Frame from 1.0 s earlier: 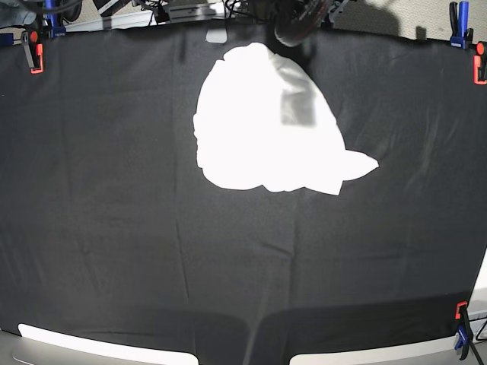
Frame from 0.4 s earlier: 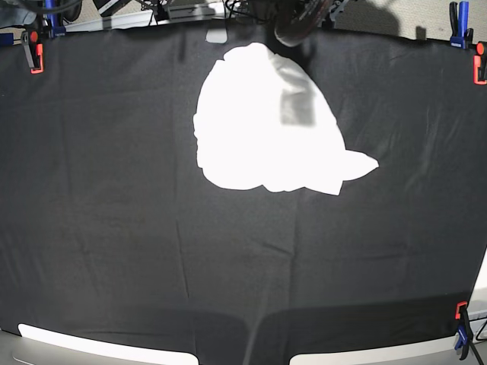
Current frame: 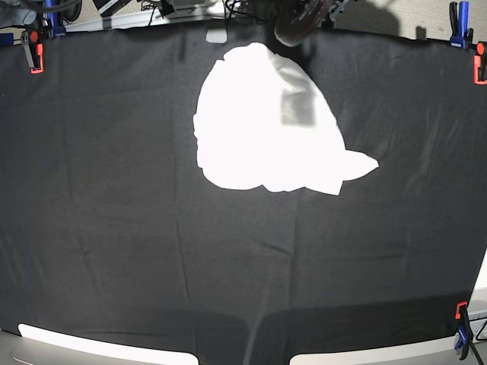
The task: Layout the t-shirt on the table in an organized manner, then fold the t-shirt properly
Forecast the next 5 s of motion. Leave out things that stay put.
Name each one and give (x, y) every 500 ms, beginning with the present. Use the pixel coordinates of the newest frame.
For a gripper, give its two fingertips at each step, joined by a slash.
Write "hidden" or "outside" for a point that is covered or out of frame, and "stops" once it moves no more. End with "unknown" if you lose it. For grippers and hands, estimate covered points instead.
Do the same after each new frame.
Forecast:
robot's left gripper: (306, 9)/(291, 7) (306, 9)/(291, 7) (306, 9)/(292, 7) (306, 9)/(292, 7) (306, 9)/(292, 7) (306, 3)/(291, 1) outside outside outside outside outside
robot's right gripper: outside outside outside outside outside outside outside outside outside (102, 49)/(83, 54) (91, 168)/(70, 168)

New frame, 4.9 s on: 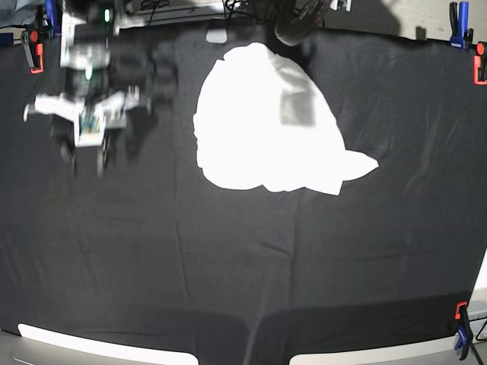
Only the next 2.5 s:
robot's left gripper: outside outside outside (407, 33)/(386, 32) (399, 131)/(376, 131) (397, 141)/(374, 140)
robot's right gripper: (94, 156)/(72, 157) (105, 159)/(84, 160) (110, 161)/(89, 164) (105, 160)/(83, 163) (99, 166)/(78, 164) (85, 175)/(63, 176)

